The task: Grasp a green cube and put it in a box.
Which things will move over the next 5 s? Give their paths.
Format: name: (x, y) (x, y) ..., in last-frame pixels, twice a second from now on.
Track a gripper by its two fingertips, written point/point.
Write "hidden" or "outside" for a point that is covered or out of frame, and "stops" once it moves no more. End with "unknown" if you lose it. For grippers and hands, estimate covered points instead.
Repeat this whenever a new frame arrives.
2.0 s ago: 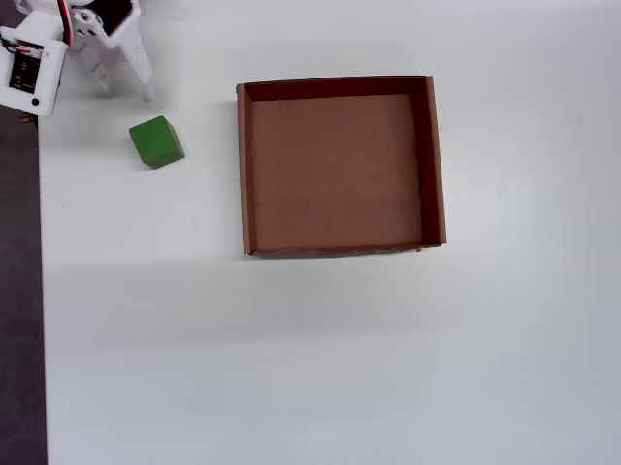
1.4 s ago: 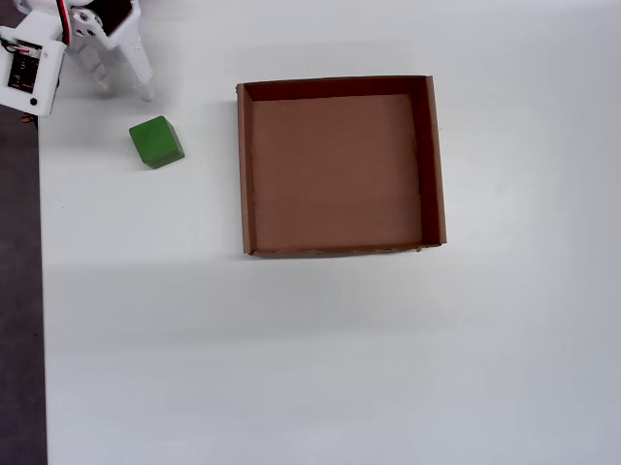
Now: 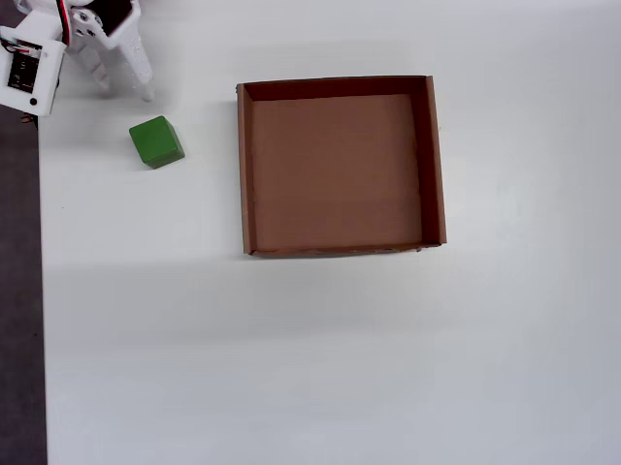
gripper: (103, 78)/(118, 89) (103, 78)/(118, 89) (118, 99)/(133, 108) (120, 105)/(137, 113) (104, 119)/(124, 125) (102, 122)/(141, 130) (112, 140)/(152, 141) (103, 158)/(143, 158) (116, 174)/(156, 173) (126, 178)/(165, 176) (134, 174)/(172, 170)

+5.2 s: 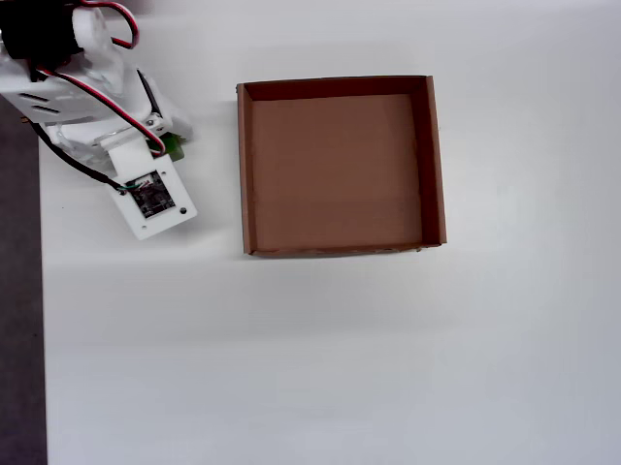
green cube: (156, 141) (156, 141) (157, 140) (158, 136) (161, 124) (183, 110) (236, 122) (288, 140) (309, 148) (319, 141) (316, 139)
gripper: (134, 173)/(165, 170) (135, 170)/(157, 168) (135, 170)/(148, 168) (138, 164)/(150, 163) (140, 149)/(153, 147) (159, 149)/(173, 146) (238, 153)/(251, 147) (276, 174)/(287, 167) (291, 175)/(301, 169) (300, 159)/(311, 152) (295, 150)/(310, 140)

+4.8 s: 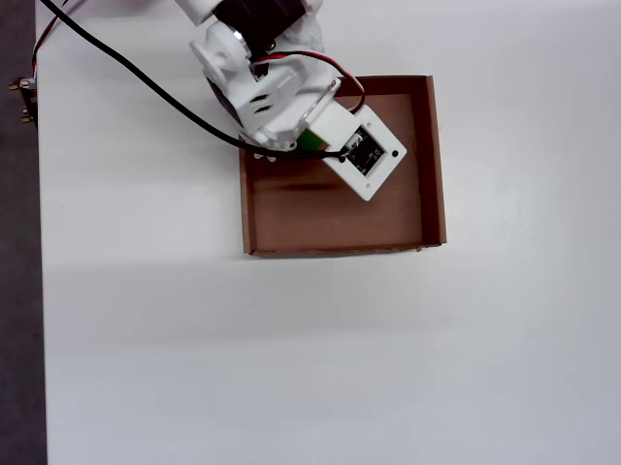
gripper: (297, 152)/(308, 145) (292, 145)/(310, 135) (199, 136)/(221, 133) (112, 92)/(131, 99) (104, 78)/(120, 87) (111, 80)/(125, 90) stops

